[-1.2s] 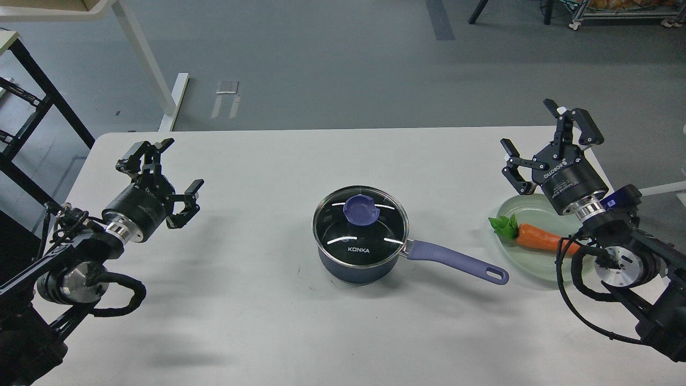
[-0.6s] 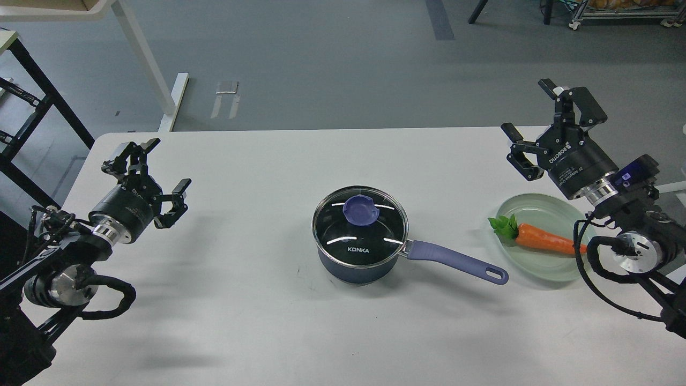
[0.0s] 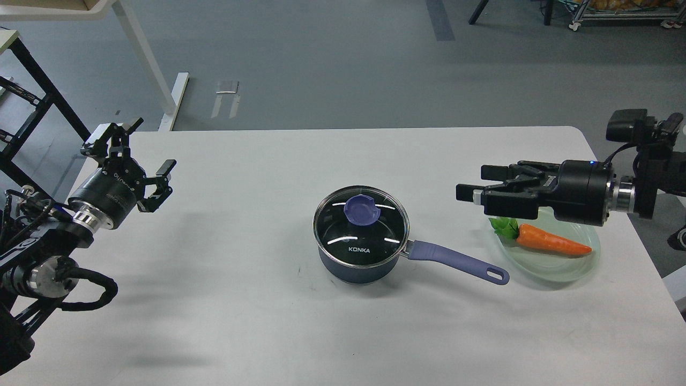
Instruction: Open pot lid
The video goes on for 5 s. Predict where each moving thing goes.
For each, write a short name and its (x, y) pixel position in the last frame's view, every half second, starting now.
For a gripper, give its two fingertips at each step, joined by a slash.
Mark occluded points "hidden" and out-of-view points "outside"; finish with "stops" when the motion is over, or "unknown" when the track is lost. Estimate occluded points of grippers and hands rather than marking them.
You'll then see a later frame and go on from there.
glass lid with blue knob: (361, 226) (361, 226) (361, 226) (361, 226) (361, 226) (361, 226) (362, 226) (363, 226) (364, 226) (361, 216) (305, 190)
robot's left gripper: (135, 120)/(167, 158) (134, 115)/(167, 154) (136, 113)/(168, 152) (139, 111)/(172, 150) (194, 96)/(200, 132) (330, 169)/(306, 136) (364, 216)/(348, 172) (369, 233)/(355, 190) (374, 230)/(360, 190) (379, 218)/(373, 201) (328, 165)/(320, 149)
robot's right gripper: (458, 189)/(480, 173) (452, 272)/(466, 230) (447, 288)/(459, 249) (450, 278)/(456, 259) stops

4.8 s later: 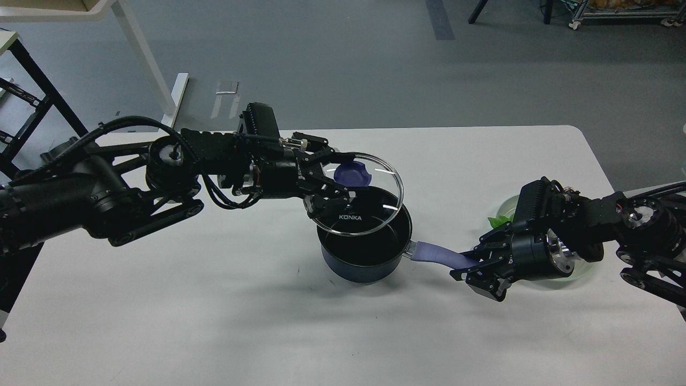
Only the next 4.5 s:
glass lid with blue knob: (355, 194) (220, 183) (170, 244) (162, 262) stops
robot's left gripper: (371, 191)/(364, 174) (226, 170)/(216, 156) (172, 229)/(160, 216) (167, 252)/(153, 237) (169, 264)/(142, 237) (160, 210)/(127, 196) (91, 87)/(103, 131) (79, 78)/(107, 124) (90, 76)/(123, 120) (98, 99)/(129, 139)
robot's right gripper: (454, 276)/(459, 262) (454, 276)/(459, 262) (454, 277)/(459, 263) (454, 277)/(459, 264) (454, 277)/(459, 263) (454, 277)/(459, 263) (456, 286)/(467, 253) (454, 257)/(472, 221) (477, 57)/(478, 87) (505, 43)/(491, 84)

